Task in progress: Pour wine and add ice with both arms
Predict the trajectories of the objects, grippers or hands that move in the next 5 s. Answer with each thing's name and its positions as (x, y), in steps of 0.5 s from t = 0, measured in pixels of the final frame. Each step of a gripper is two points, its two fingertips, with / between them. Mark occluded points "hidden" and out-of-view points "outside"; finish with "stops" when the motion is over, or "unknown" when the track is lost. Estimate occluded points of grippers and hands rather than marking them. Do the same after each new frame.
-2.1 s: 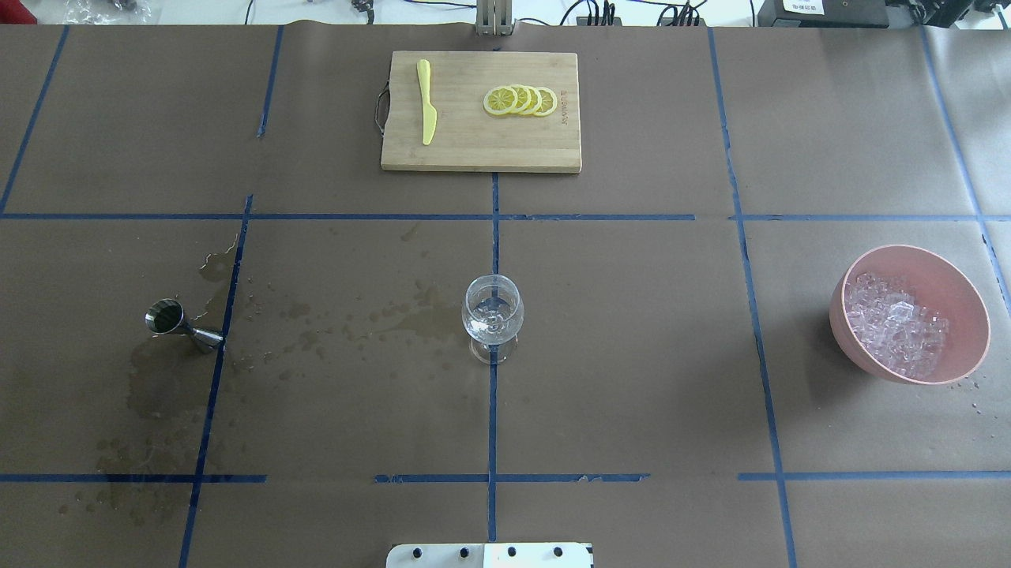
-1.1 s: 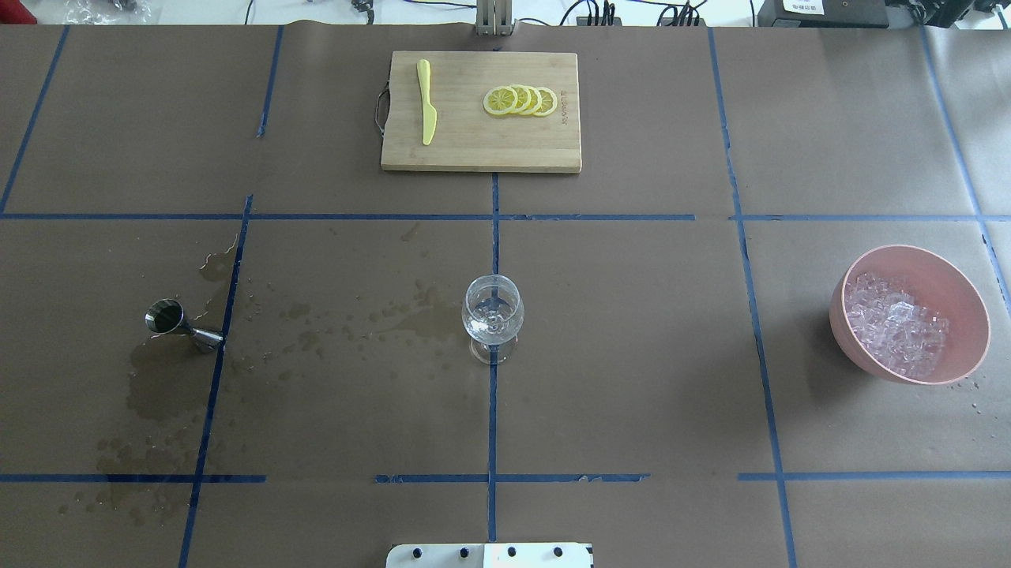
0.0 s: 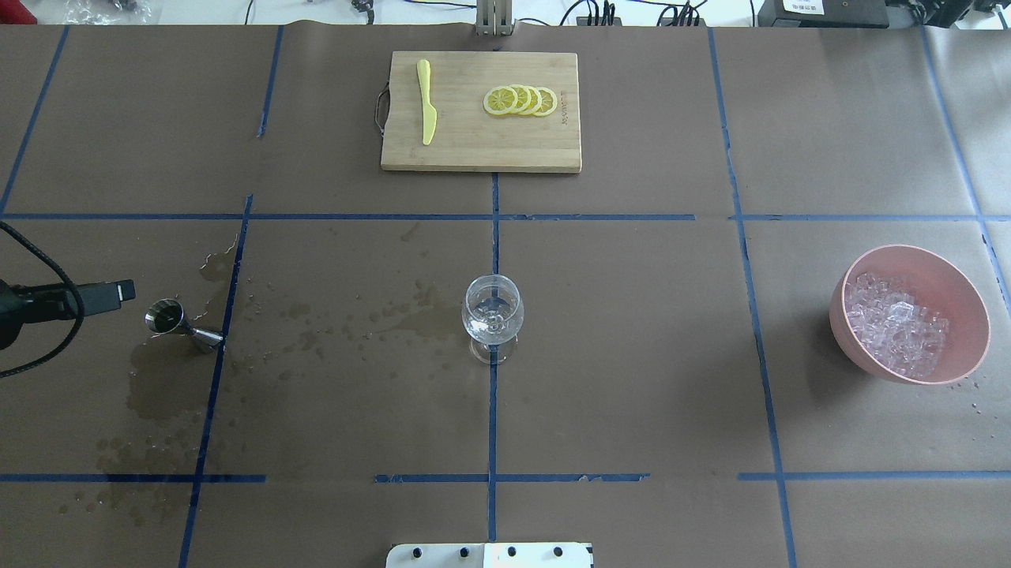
steel jigger: (183, 327) (183, 327) (183, 327) (183, 327) (183, 327) (183, 327) (183, 327) (182, 325) (179, 321) (180, 295) (182, 264)
robot's left gripper: (69, 292)/(133, 290) (100, 349)/(165, 348) (127, 367)/(193, 366) (136, 348)/(197, 343) (141, 332)/(200, 325) (157, 330)/(213, 324) (158, 325)/(207, 320) (164, 323)/(203, 319) (182, 318)/(196, 316) (189, 305)/(203, 303) (177, 271)/(192, 270)

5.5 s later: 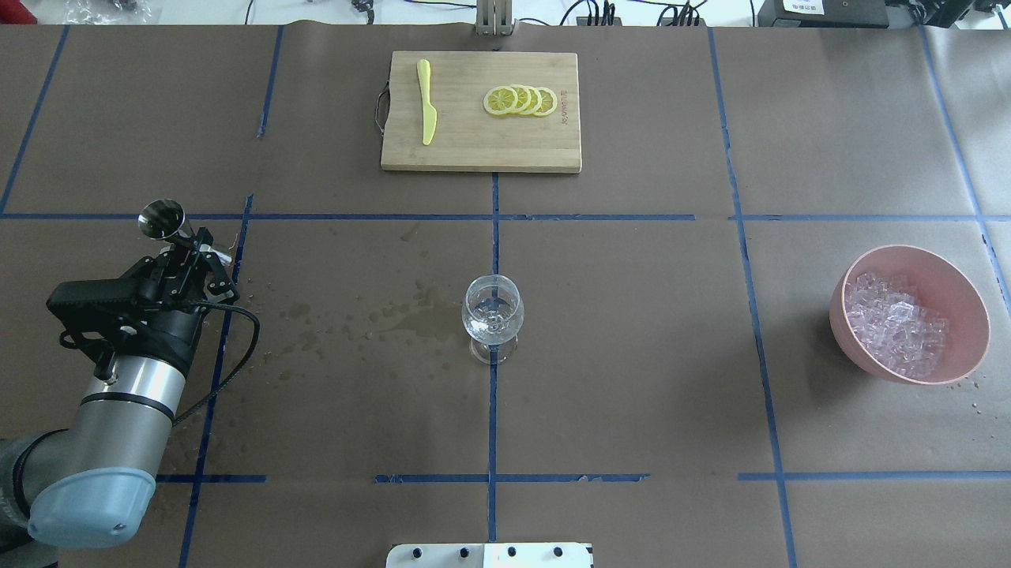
steel jigger: (183, 235) (224, 209) (259, 193) (305, 186) (365, 192) (408, 206) (429, 219) (434, 232) (438, 246) (439, 255) (434, 254)
robot's left gripper: (187, 232)/(204, 231) (227, 203)/(244, 204) (261, 193)/(278, 195) (302, 186)/(320, 189) (368, 195)/(385, 199) (404, 209)/(421, 215) (420, 221)/(436, 229) (425, 236)/(440, 246) stops
robot's right gripper: outside outside (979, 217)/outside (936, 253)/(1000, 278) (920, 275)/(985, 297) (916, 277)/(981, 300) (910, 280)/(976, 302) (905, 280)/(970, 302) stops

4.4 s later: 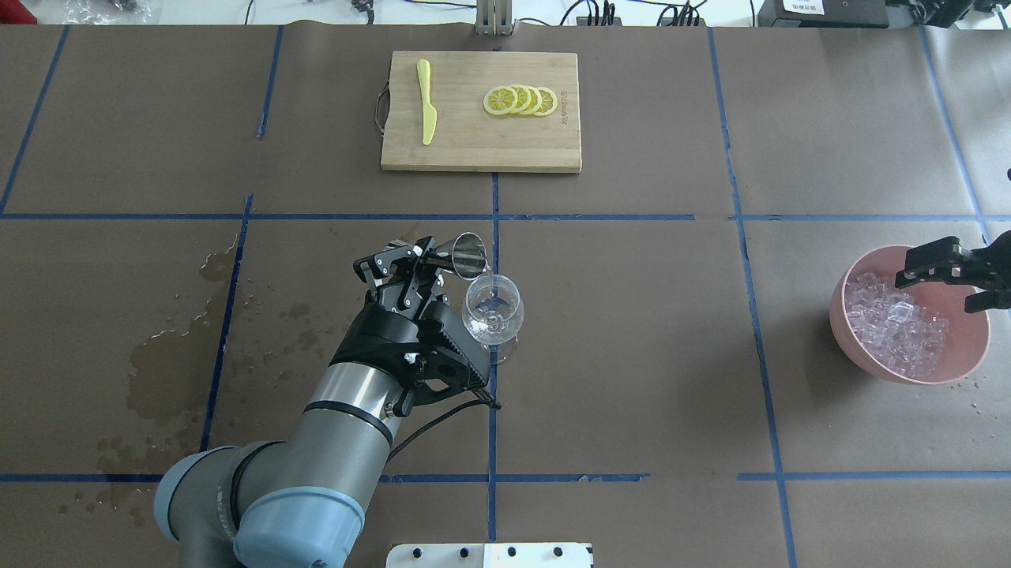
steel jigger: (441, 256) (435, 254) (431, 253) (426, 248) (421, 243) (423, 246) (428, 247) (427, 241) (417, 232) (405, 229) (392, 230)
robot's left gripper: (429, 238)/(438, 251) (428, 236)/(435, 249) (425, 233)/(431, 246) (421, 225)/(424, 238) (417, 219)/(418, 232) (419, 221)/(421, 234) (419, 225)/(425, 238) (411, 223)/(423, 234) (402, 222)/(417, 231) (395, 225)/(411, 233) (383, 227)/(399, 235)
robot's right gripper: (899, 283)/(964, 305) (898, 283)/(962, 305) (897, 284)/(962, 306) (896, 284)/(961, 306) (896, 284)/(961, 306) (896, 284)/(961, 306) (893, 288)/(959, 308) (895, 294)/(961, 313) (894, 303)/(959, 327) (879, 303)/(943, 327) (870, 294)/(934, 316)

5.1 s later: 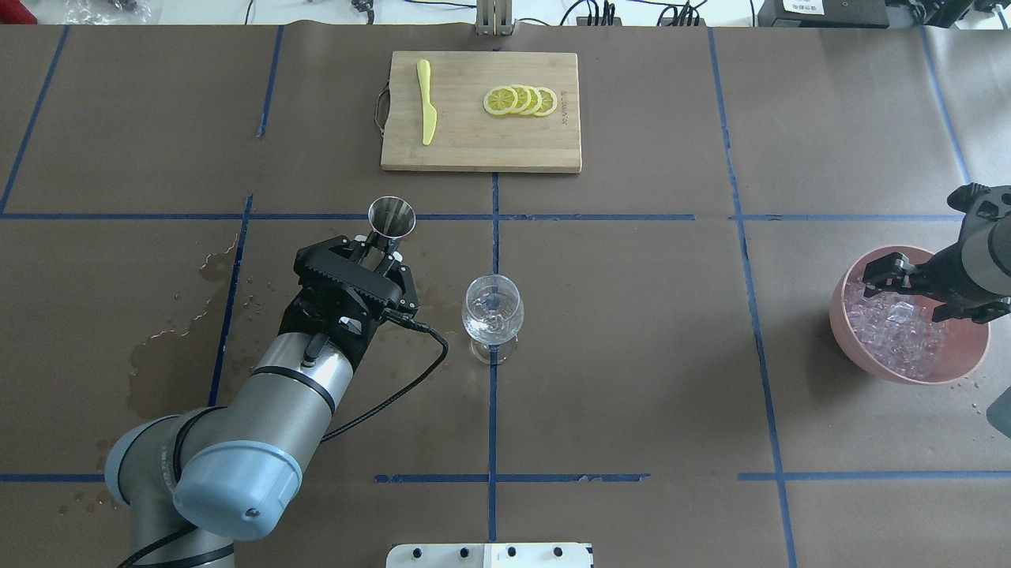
steel jigger: (390, 230) (384, 230) (382, 231) (380, 232) (379, 231) (363, 235) (317, 250) (252, 276) (183, 269) (159, 274) (162, 280)
clear ice cube: (899, 312) (899, 312) (899, 312) (897, 312) (893, 312) (895, 303) (895, 277) (887, 245) (842, 203) (780, 167) (736, 159)
robot's left gripper: (381, 227)/(396, 235) (373, 227)/(388, 235) (373, 227)/(388, 235) (370, 228)/(385, 235) (368, 227)/(383, 235) (363, 230)/(378, 237) (316, 245)/(331, 250) (263, 279)/(277, 281) (191, 267)/(206, 267) (167, 271)/(181, 270) (159, 278)/(173, 276)
robot's right gripper: (869, 293)/(933, 315) (868, 294)/(930, 316) (874, 303)/(927, 322) (880, 312)/(915, 325) (888, 314)/(903, 319) (892, 307)/(908, 312) (900, 275)/(915, 281) (889, 245)/(904, 251) (841, 205)/(855, 211) (777, 170)/(791, 178) (713, 150)/(727, 159)

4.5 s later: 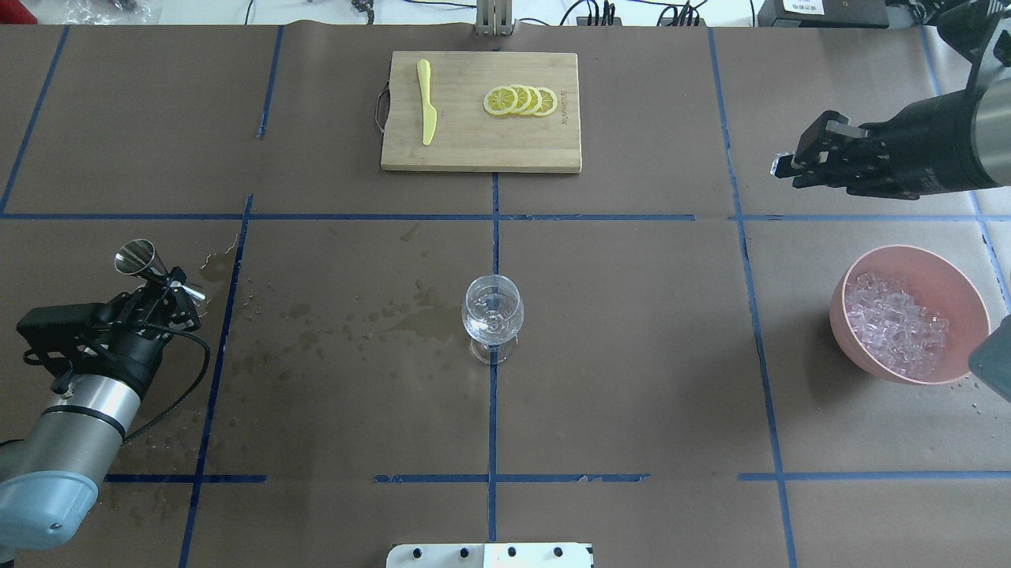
steel jigger: (158, 275) (163, 280) (167, 285) (171, 289) stops
clear ice cube: (779, 166) (735, 159) (691, 153) (657, 150) (649, 156) (641, 161) (632, 168) (622, 175) (610, 187) (589, 205) (544, 244)
robot's left gripper: (166, 271)/(180, 270) (159, 278)/(173, 276) (173, 283)/(186, 281) (177, 284)/(190, 283) (176, 285)/(190, 284) (171, 285)/(194, 283) (158, 287)/(210, 284) (151, 294)/(215, 297) (143, 313)/(207, 320) (123, 312)/(188, 327) (104, 292)/(169, 313)
robot's right gripper: (776, 170)/(790, 177) (712, 150)/(725, 159) (668, 150)/(682, 159) (656, 156)/(670, 164) (651, 161)/(665, 169) (640, 166)/(655, 174) (629, 175)/(644, 183) (620, 180)/(636, 187) (615, 184)/(630, 191) (581, 209)/(597, 215) (524, 252)/(540, 257)

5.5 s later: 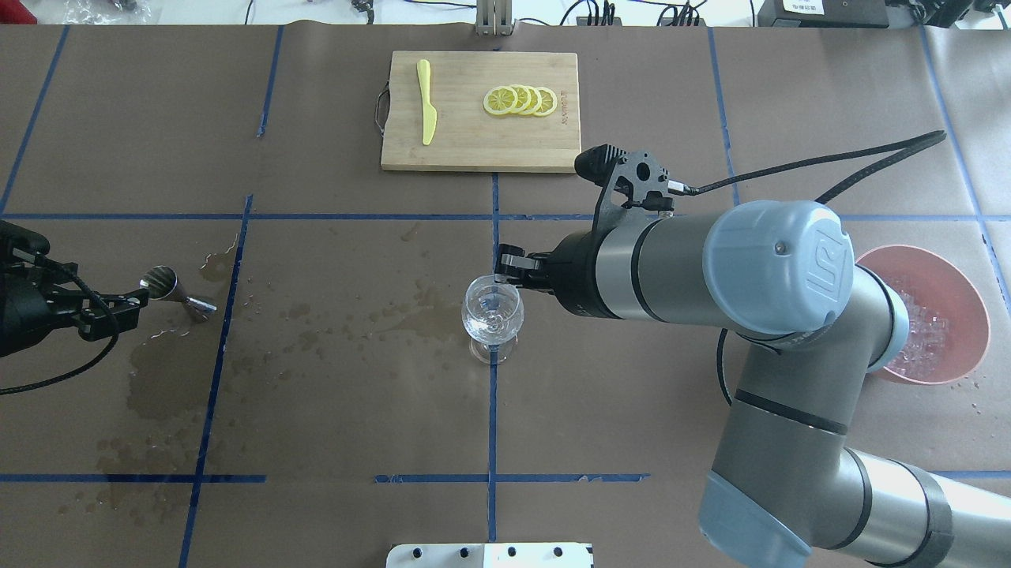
clear ice cube: (502, 281) (495, 294) (493, 306) (493, 312) stops
robot's left gripper: (79, 271)/(146, 295) (72, 265)/(139, 291) (69, 262)/(137, 288) (64, 261)/(133, 287) (49, 237)/(119, 265) (25, 195)/(89, 219) outside/(5, 154) outside outside outside outside
robot's right gripper: (500, 275)/(516, 279) (495, 293)/(511, 296) (481, 290)/(516, 299) (467, 283)/(533, 302) (496, 261)/(564, 282) (579, 218)/(649, 225) (724, 174)/(794, 161) (886, 159)/(950, 140) outside outside outside

